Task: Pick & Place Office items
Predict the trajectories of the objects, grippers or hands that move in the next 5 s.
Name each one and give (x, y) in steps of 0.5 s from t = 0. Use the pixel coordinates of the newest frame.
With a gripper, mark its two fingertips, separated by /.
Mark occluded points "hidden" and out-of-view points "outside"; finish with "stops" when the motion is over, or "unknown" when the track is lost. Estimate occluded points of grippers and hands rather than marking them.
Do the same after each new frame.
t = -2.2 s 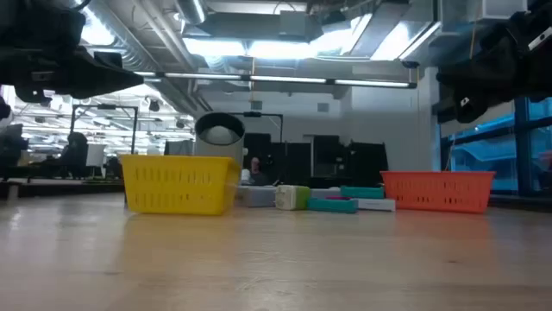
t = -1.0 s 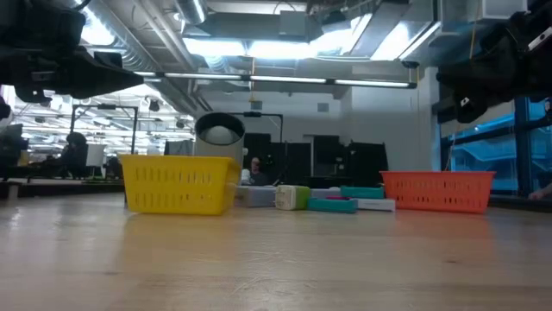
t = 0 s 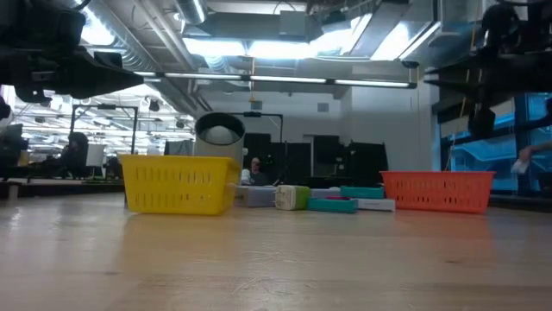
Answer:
robot's left gripper: (144, 84)/(144, 84) (140, 52)/(140, 52) outside outside outside outside outside outside outside outside outside
robot's right gripper: (424, 76)/(423, 83) (424, 77)/(424, 84) outside outside outside outside outside (341, 18)/(345, 24) (326, 133)/(350, 132) (321, 157)/(348, 156) (316, 185)/(342, 188)

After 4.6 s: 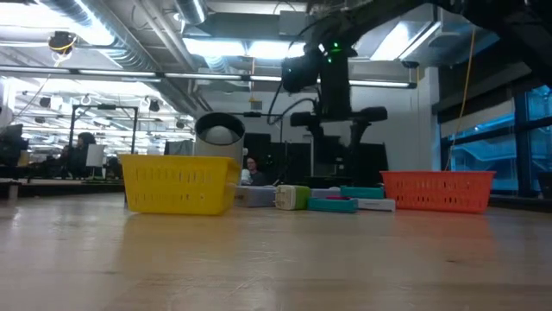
small whitish block: (336, 194) (336, 194) (336, 194) (336, 194) (342, 166) (398, 118) (443, 141) (459, 160) hidden hidden hidden
robot's right gripper: (326, 163)/(352, 161) (317, 188)/(343, 191) (321, 192)/(345, 194) (325, 196)/(340, 198) (328, 166)/(340, 167) (387, 114)/(400, 114) (444, 160)/(462, 158) (439, 161)/(464, 160) (336, 121)/(349, 132) (317, 160)/(315, 155) (327, 173)/(329, 164)

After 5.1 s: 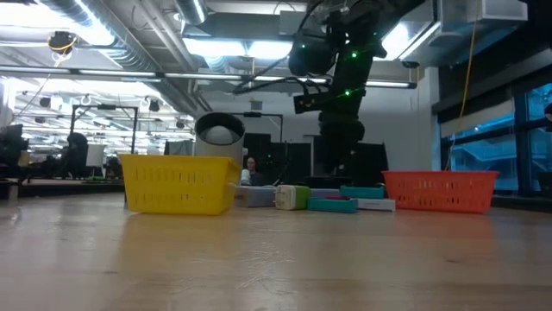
lavender box: (325, 195) (325, 195) (325, 195) (324, 195) (322, 195) (315, 177) (325, 146) (381, 137) (431, 146) hidden hidden
robot's right gripper: (324, 173)/(323, 163) (318, 190)/(311, 180) (317, 199)/(310, 188) (315, 200)/(310, 190) (311, 202)/(311, 197) (294, 183)/(306, 184) (318, 146)/(332, 147) (369, 142)/(380, 142) (417, 152)/(433, 153) (441, 185)/(459, 183) (440, 186)/(458, 184)

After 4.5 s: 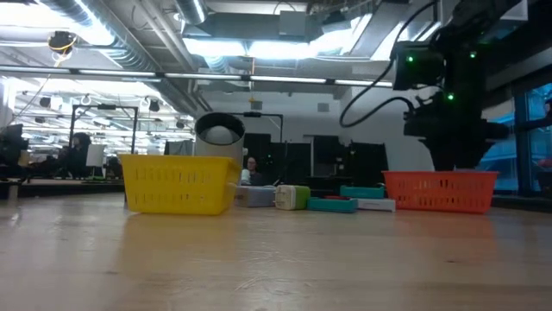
robot's right gripper: (441, 185)/(459, 183) (440, 186)/(458, 184) (439, 186)/(463, 183) (377, 149)/(402, 155) (296, 106)/(302, 114) (289, 150)/(307, 158) (288, 175)/(311, 181) (282, 194)/(306, 198) (274, 196)/(298, 200) (281, 204)/(305, 206) (289, 205)/(307, 207)

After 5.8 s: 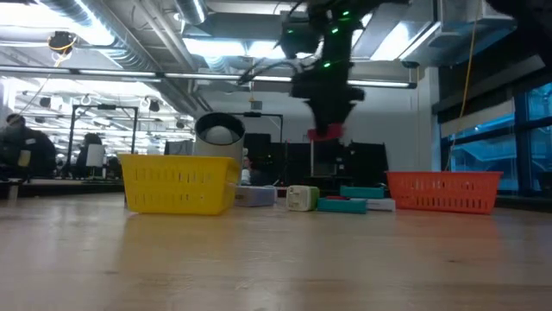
red box: (326, 132) (407, 139) (417, 160) (423, 173) hidden hidden hidden hidden hidden hidden hidden
robot's right gripper: (324, 137)/(336, 135) (398, 146)/(416, 148) (409, 172)/(427, 175) (405, 171)/(424, 175) (406, 160)/(430, 162) (328, 108)/(347, 127) (308, 107)/(314, 126) (314, 142)/(294, 133) (309, 180)/(282, 169) (316, 203)/(290, 192) (302, 201)/(291, 195)

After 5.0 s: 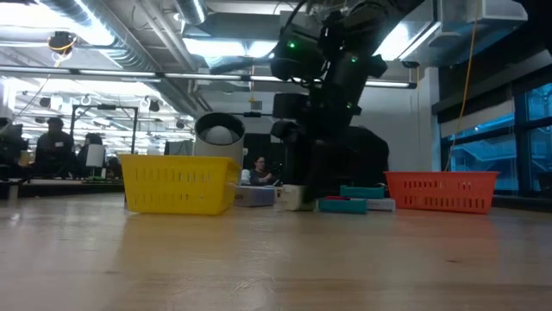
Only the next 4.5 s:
green and white sharpener: (298, 198) (311, 158) (400, 162) (449, 161) (465, 166) hidden hidden hidden hidden hidden
robot's left gripper: outside outside outside outside outside outside outside outside outside (207, 52)/(207, 49)
robot's right gripper: (302, 201)/(291, 195) (311, 159)/(314, 155) (401, 160)/(404, 160) (455, 165)/(461, 166) (459, 169)/(470, 168) (355, 101)/(364, 116) outside outside outside outside

